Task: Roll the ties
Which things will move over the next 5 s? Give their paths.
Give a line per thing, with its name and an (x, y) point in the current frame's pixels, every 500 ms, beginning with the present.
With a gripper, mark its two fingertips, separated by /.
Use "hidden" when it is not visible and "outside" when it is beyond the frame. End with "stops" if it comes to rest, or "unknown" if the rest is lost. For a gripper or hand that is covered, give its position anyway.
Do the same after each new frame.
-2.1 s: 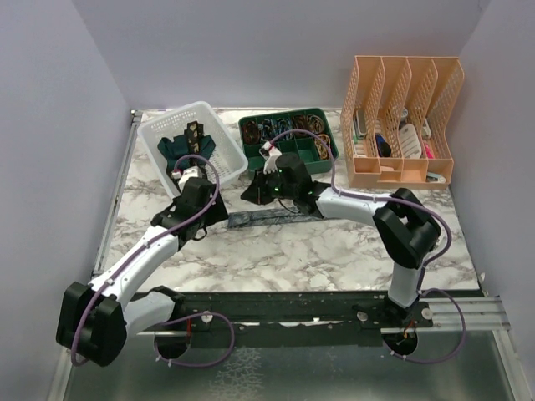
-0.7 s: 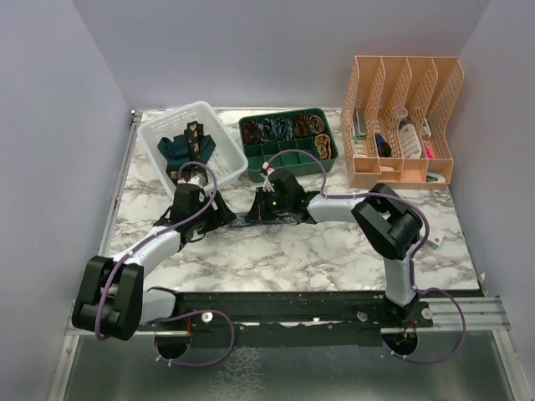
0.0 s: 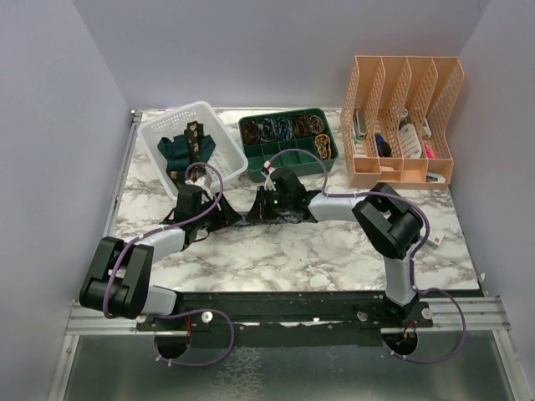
robot's left gripper: (228, 220)/(240, 216) (231, 219)/(241, 216) (201, 209)/(220, 199) (183, 217)/(204, 204) (180, 209)/(202, 197) (180, 208)/(202, 196) (186, 219)/(207, 207) (197, 219)/(217, 209) (204, 222)/(222, 213) (208, 222)/(225, 213) (214, 221)/(230, 213)
robot's right gripper: (248, 217)/(248, 217) (241, 215)/(247, 214) (244, 219)/(252, 198) (237, 224)/(236, 199) (233, 225)/(231, 209) (232, 228)/(231, 220) (232, 236)/(233, 212) (240, 199)/(253, 191) (244, 216)/(246, 216) (239, 214)/(242, 214) (242, 219)/(245, 219)

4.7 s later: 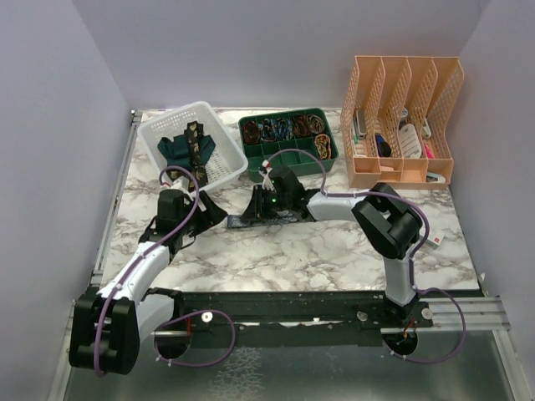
blue-gray patterned tie: (303, 215) (303, 215) (303, 215) (303, 215) (303, 215) (305, 215) (310, 213) (314, 211) (318, 210) (323, 208) (328, 206)
robot's left gripper: (209, 221)/(226, 213) (219, 221)/(235, 214) (227, 223)/(240, 218) (232, 219)/(240, 216) (235, 221)/(242, 218) (239, 220)/(239, 219) (235, 215)/(236, 215) (234, 210)/(235, 210) (243, 210)/(244, 210) (252, 208)/(253, 208) (265, 208)/(273, 209)
robot's right gripper: (242, 219)/(244, 219) (244, 217)/(247, 217) (245, 217)/(248, 217) (245, 217)/(249, 217) (245, 218)/(249, 218) (247, 215)/(252, 215) (264, 202)/(271, 202) (265, 205)/(272, 205) (280, 212)/(286, 213) (302, 202)/(309, 205) (321, 206)/(328, 211)

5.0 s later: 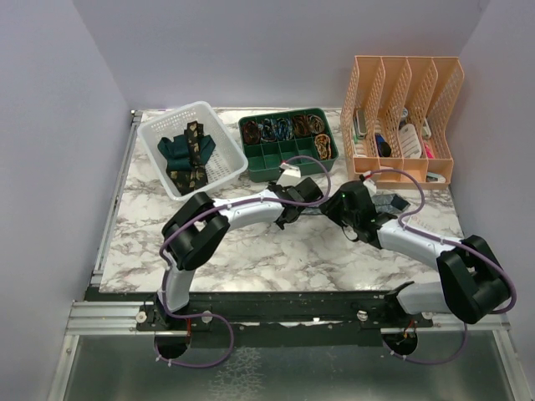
blue-gray patterned tie: (328, 206) (328, 206) (324, 206) (324, 206) (324, 206) (324, 206) (324, 206) (324, 206) (324, 206) (322, 206) (299, 213)
robot's left gripper: (265, 208)/(273, 209) (267, 203)/(290, 206) (229, 201)/(256, 198) (220, 213)/(245, 208) (231, 209)/(255, 205) (246, 208)/(268, 207) (250, 203)/(270, 203) (256, 200)/(270, 200) (262, 201)/(266, 201) (261, 202)/(262, 202) (232, 228)/(233, 228)
robot's right gripper: (321, 206)/(328, 211) (314, 205)/(321, 210) (281, 197)/(294, 202) (268, 207)/(279, 209) (267, 205)/(273, 206) (273, 204)/(279, 205) (273, 202)/(279, 203) stops

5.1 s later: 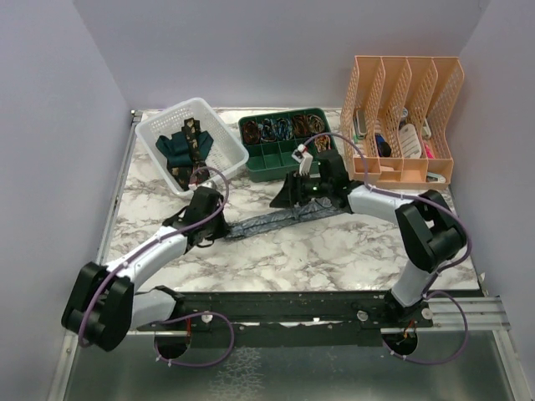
blue-gray patterned tie: (296, 215) (279, 221) (276, 221) (276, 221) (276, 221) (278, 220) (278, 220) stops
robot's left gripper: (228, 230)/(229, 229) (212, 237)/(212, 237) (211, 233)/(211, 233) (210, 232)/(211, 232) (212, 232)/(213, 232) (223, 226)/(224, 226) (227, 227)/(227, 227) (229, 226)/(230, 226) (232, 224)/(243, 224) (236, 218)/(256, 217) (202, 215)/(226, 207)
robot's right gripper: (270, 205)/(278, 203) (250, 224)/(253, 222) (232, 228)/(233, 228) (225, 233)/(225, 233) (227, 234)/(227, 234) (226, 234)/(227, 234) (228, 234)/(229, 234) (243, 225)/(244, 225) (264, 218)/(265, 218) (264, 216)/(266, 216) (248, 223)/(255, 206)

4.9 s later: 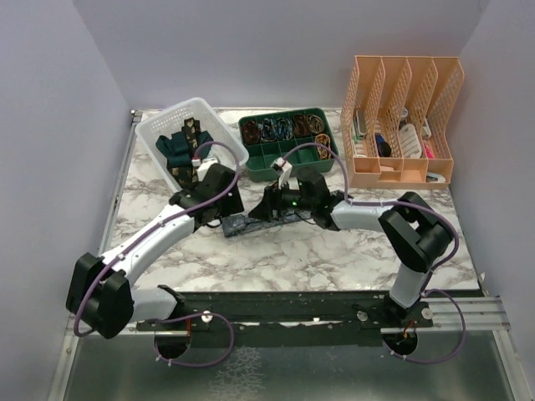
robot's left gripper: (214, 212)/(238, 206) (189, 228)/(212, 216) (185, 227)/(209, 215) (185, 227)/(209, 216) (185, 227)/(209, 216) (186, 228)/(210, 218) (189, 230)/(212, 219) (190, 233)/(213, 220) (196, 236)/(218, 224) (202, 237)/(222, 225) (213, 231)/(231, 221)
robot's right gripper: (249, 215)/(258, 207) (240, 232)/(234, 205) (235, 241)/(228, 216) (232, 242)/(225, 220) (227, 238)/(224, 230) (234, 248)/(226, 226) (235, 223)/(242, 200) (237, 214)/(240, 213) (235, 224)/(239, 223) (240, 226)/(244, 226) (240, 224)/(244, 224)

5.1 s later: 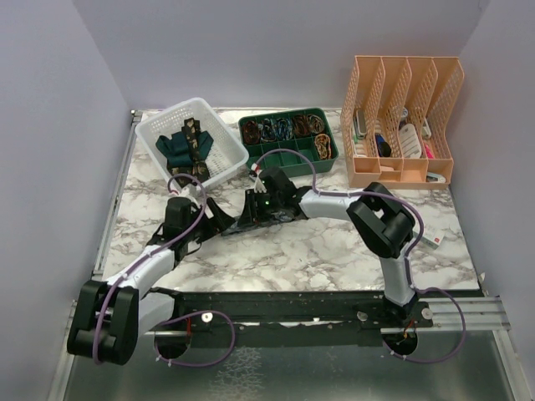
blue-gray patterned tie: (279, 218) (281, 216) (283, 215) (283, 214) (284, 210) (286, 209) (291, 206) (298, 204) (303, 202) stops
robot's left gripper: (216, 228)/(234, 219) (220, 224)/(236, 218) (222, 223)/(235, 219) (227, 219)/(231, 218) (222, 211)/(225, 210) (227, 206)/(231, 206) (236, 205)/(240, 205) (254, 202)/(265, 204) (263, 199)/(286, 201) (251, 191)/(279, 190) (200, 208)/(228, 199)
robot's right gripper: (240, 223)/(244, 223) (241, 222)/(245, 221) (240, 220)/(245, 220) (241, 219)/(246, 219) (247, 209)/(259, 207) (263, 203)/(277, 199) (295, 186)/(312, 188) (323, 182)/(344, 189) (324, 181)/(347, 189) (305, 182)/(323, 183) (266, 203)/(281, 187)

